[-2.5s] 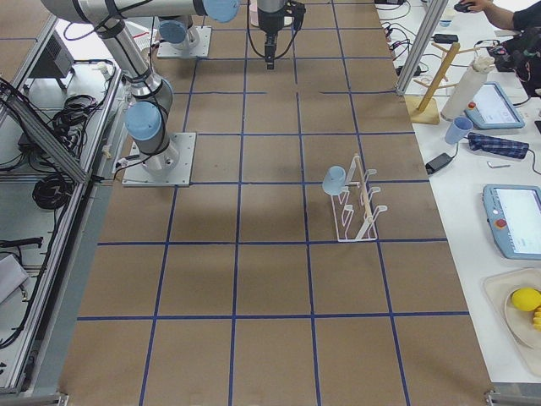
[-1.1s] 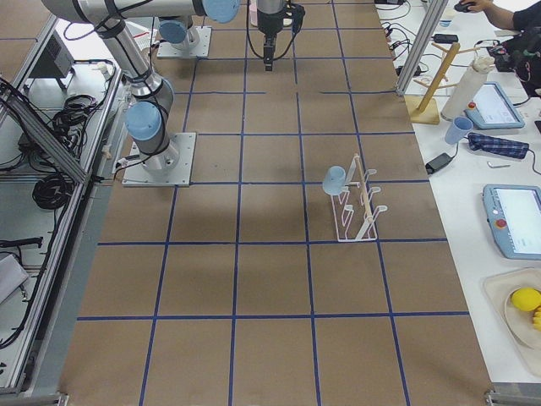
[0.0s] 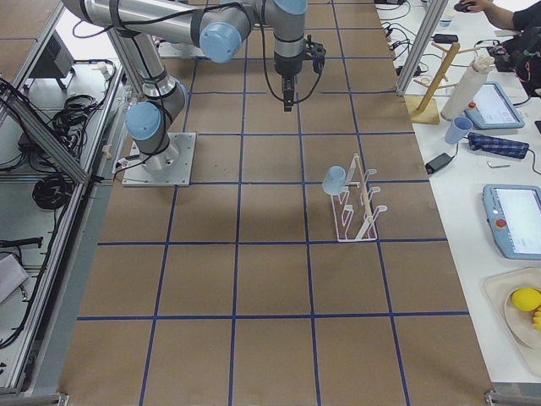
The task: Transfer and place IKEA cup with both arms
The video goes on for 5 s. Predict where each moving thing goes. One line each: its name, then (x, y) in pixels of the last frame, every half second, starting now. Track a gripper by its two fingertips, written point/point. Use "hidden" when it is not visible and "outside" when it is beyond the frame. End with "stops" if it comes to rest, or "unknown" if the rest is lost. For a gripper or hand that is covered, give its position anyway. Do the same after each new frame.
robot's right gripper: (287, 91)/(288, 111) (298, 113)/(303, 134) (311, 134)/(320, 154) (318, 147)/(328, 167) (324, 158)/(334, 178) (325, 163)/(335, 183) (326, 166)/(336, 186) (330, 169)/(340, 189) stops

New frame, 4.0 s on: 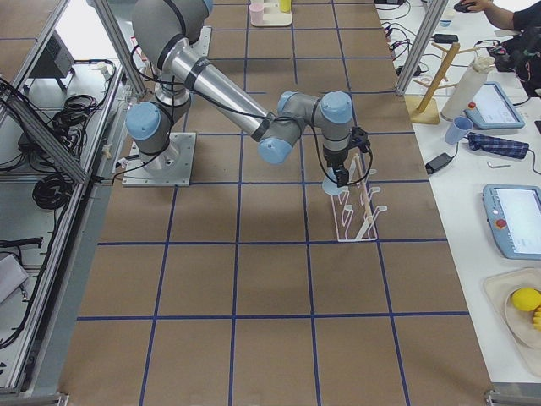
light blue cup: (335, 180) (334, 179) (334, 179) (334, 177) (335, 174) (334, 164) (326, 137) (313, 98) (305, 74) hidden hidden
robot's left gripper: outside outside outside outside outside outside outside outside outside (291, 2)/outside (297, 2)/outside
robot's right gripper: (331, 168)/(340, 187) (331, 168)/(340, 186) (332, 170)/(340, 185) (333, 170)/(340, 184) (333, 165)/(340, 178) (333, 156)/(341, 170) (324, 129)/(332, 142) (314, 89)/(318, 102) (298, 38)/(298, 55) outside/(292, 14) outside/(292, 0)

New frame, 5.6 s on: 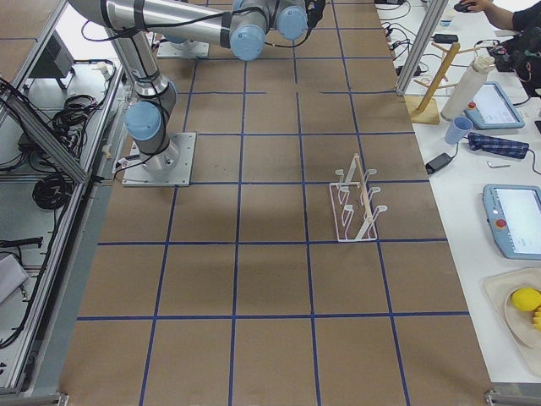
robot's left gripper: (295, 4)/outside (293, 5)/outside outside outside outside outside outside (283, 9)/(284, 9) (286, 3)/(286, 3) outside (293, 4)/(293, 4)
robot's right gripper: outside outside outside outside outside/(288, 0) outside/(289, 3) outside/(305, 18) (306, 32)/(291, 56) (284, 57)/(272, 78) (275, 64)/(267, 81) (273, 64)/(268, 80)

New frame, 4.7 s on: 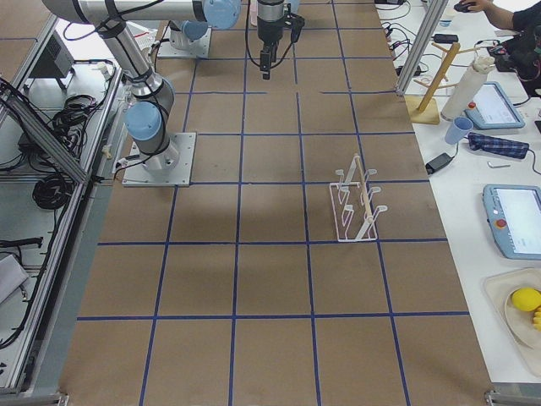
robot's left gripper: (294, 2)/(294, 2) (292, 5)/(292, 5) (291, 8)/(291, 8) (290, 9)/(290, 9) (289, 9)/(289, 10) (288, 11)/(288, 11) (288, 12)/(288, 12) (289, 5)/(288, 10) outside outside outside
robot's right gripper: (273, 64)/(267, 80) (274, 64)/(269, 80) (273, 60)/(270, 77) (272, 57)/(269, 74) (272, 58)/(270, 76) (272, 60)/(270, 77) (272, 61)/(270, 77) (272, 60)/(270, 77) (272, 60)/(270, 77) (271, 56)/(269, 73) (269, 53)/(267, 70)

